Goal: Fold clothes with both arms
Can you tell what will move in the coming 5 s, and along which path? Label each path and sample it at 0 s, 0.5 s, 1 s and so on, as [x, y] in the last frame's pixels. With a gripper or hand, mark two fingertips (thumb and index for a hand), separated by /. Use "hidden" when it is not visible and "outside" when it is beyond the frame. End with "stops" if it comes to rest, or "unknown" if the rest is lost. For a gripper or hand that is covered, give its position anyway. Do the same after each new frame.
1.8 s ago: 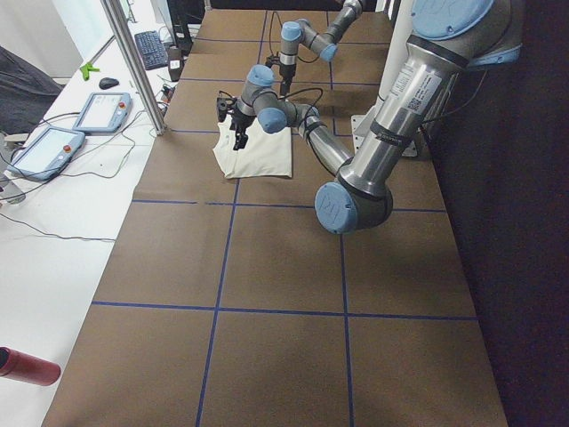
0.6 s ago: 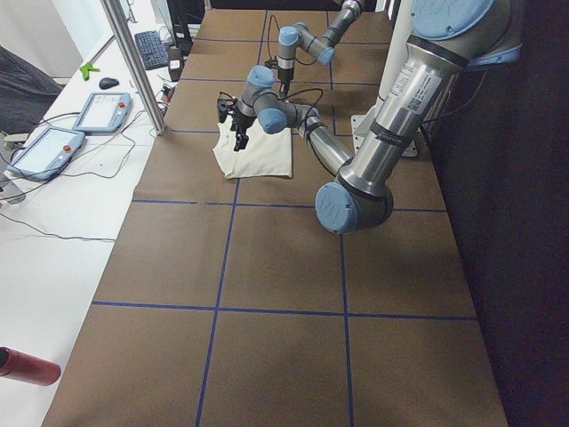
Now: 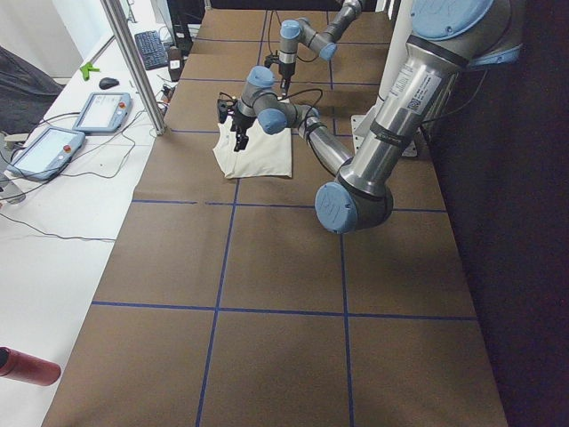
cream cloth garment: [254, 145] [275, 128] [291, 118] [297, 116] stops
robot's left gripper: [236, 151]/[233, 133] [237, 149]/[234, 131] [244, 144]/[241, 125] [262, 140]/[258, 122] [297, 141]/[288, 125] [305, 150]/[294, 137] [310, 154]/[300, 142] [311, 155]/[301, 144] [309, 155]/[302, 146] [306, 152]/[304, 150] [304, 151]/[304, 151]
robot's right gripper: [284, 99]/[284, 99] [306, 87]/[306, 87] [338, 82]/[338, 82] [336, 85]/[336, 80] [306, 72]/[309, 67] [297, 68]/[301, 65] stops

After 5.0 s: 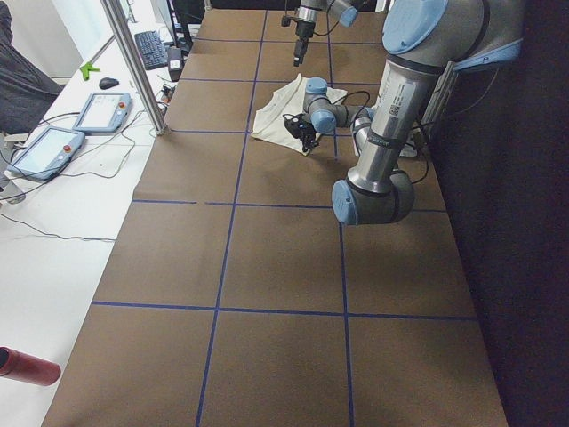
cream cloth garment: [297, 116] [290, 120] [282, 124] [271, 126] [265, 128] [262, 130] stops
robot's left gripper: [305, 151]/[305, 151] [285, 153]/[285, 153] [247, 152]/[247, 152] [217, 143]/[217, 142] [209, 139]/[209, 139] [204, 146]/[204, 145] [214, 153]/[209, 140] [239, 147]/[233, 130] [264, 141]/[258, 122] [271, 139]/[265, 120] [273, 140]/[268, 121]
robot's right gripper: [296, 67]/[300, 64] [296, 67]/[300, 64] [295, 67]/[299, 63] [295, 67]/[299, 64] [295, 67]/[299, 64] [294, 68]/[298, 65] [294, 74]/[298, 69] [295, 89]/[298, 81] [296, 108]/[297, 96] [298, 120]/[299, 107] [299, 118]/[299, 105]

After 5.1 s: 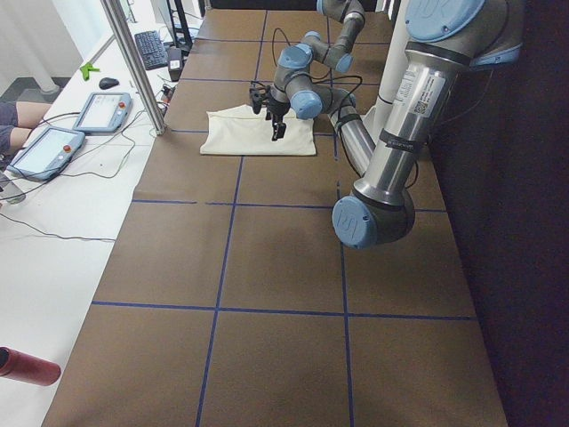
robot's left gripper: [274, 140]/[268, 121] [277, 142]/[271, 123] [277, 142]/[271, 123] [277, 141]/[272, 123] [278, 141]/[273, 122] [281, 140]/[276, 122] [285, 139]/[279, 121] [286, 138]/[280, 120] [298, 138]/[290, 120] [310, 142]/[299, 127] [307, 154]/[297, 142]
robot's right gripper: [299, 117]/[299, 104] [300, 116]/[300, 102] [304, 118]/[304, 104] [305, 119]/[305, 105] [302, 115]/[302, 101] [299, 113]/[300, 98] [292, 103]/[293, 89] [288, 97]/[288, 84] stops

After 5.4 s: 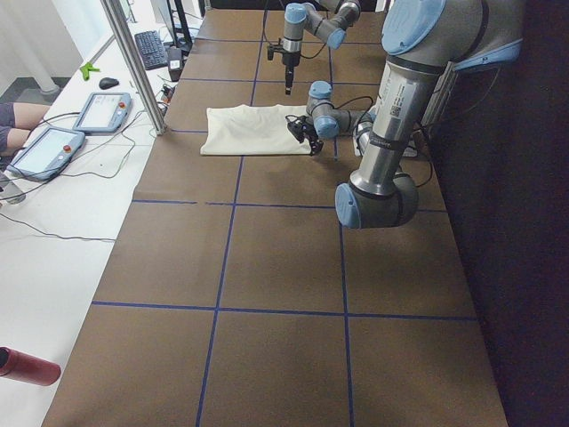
small green tool: [88, 69] [88, 69] [88, 69] [88, 69] [88, 69] [93, 70] [101, 71] [108, 71] [110, 69] stops
hand on the left: outside outside outside outside [28, 138]/[24, 145] [28, 135]/[25, 142] [28, 129]/[27, 136] [28, 125]/[28, 132] outside outside outside
hand on the right: outside outside outside outside [73, 60]/[82, 59] [79, 63]/[89, 62] [89, 68]/[100, 67] [98, 72]/[111, 72] [100, 70]/[113, 70] [102, 69]/[115, 68] [104, 67]/[116, 66]
robot's left gripper: [311, 155]/[302, 143] [313, 154]/[304, 144] [312, 153]/[307, 147] [314, 152]/[310, 148] [316, 148]/[315, 148] [317, 142]/[317, 141] stops
robot's right gripper: [288, 95]/[288, 86] [288, 95]/[288, 86] [288, 95]/[288, 85] [288, 94]/[288, 85] [288, 94]/[289, 85] [295, 101]/[301, 92] [303, 109]/[311, 101] [305, 114]/[314, 105] stops

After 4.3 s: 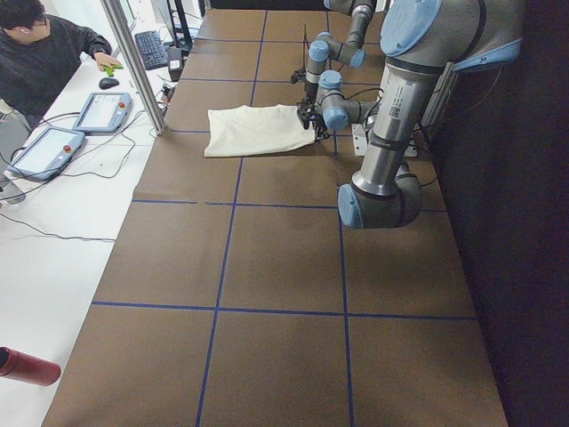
cream cloth garment: [260, 131] [260, 131] [260, 131] [260, 131] [270, 131] [280, 131] [281, 132] [274, 134] [268, 136] stops
robot's left gripper: [317, 141]/[317, 140] [317, 141]/[317, 140] [317, 141]/[317, 140] [317, 141]/[317, 141] [317, 140]/[317, 139] [331, 129]/[331, 128] [342, 121]/[341, 121] [305, 121]/[305, 121] [257, 132]/[257, 131] [230, 154]/[228, 140] [239, 147]/[236, 127]
robot's right gripper: [305, 116]/[313, 107] [304, 116]/[312, 107] [306, 115]/[310, 110] [307, 113]/[307, 113] [306, 112]/[307, 112] [320, 104]/[320, 103] [325, 104]/[325, 103] [289, 100]/[289, 100] [256, 109]/[256, 109] [239, 109]/[246, 103] [226, 90]/[235, 84]

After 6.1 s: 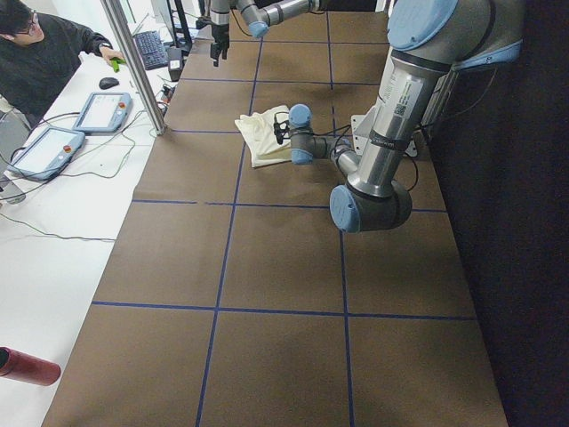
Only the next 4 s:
hand on the right: [109, 64]/[120, 61] [109, 64]/[120, 62] [109, 64]/[120, 62] [109, 64]/[120, 62] [109, 64]/[120, 62] [109, 64]/[120, 62] [102, 65]/[112, 62] [86, 67]/[95, 64] [71, 68]/[78, 65]
robot's left gripper: [300, 148]/[295, 129] [318, 144]/[313, 125] [301, 155]/[296, 134] [279, 157]/[273, 137] [274, 160]/[269, 143] [277, 162]/[272, 148] [278, 159]/[276, 153] [275, 156]/[275, 156] [266, 163]/[266, 163]

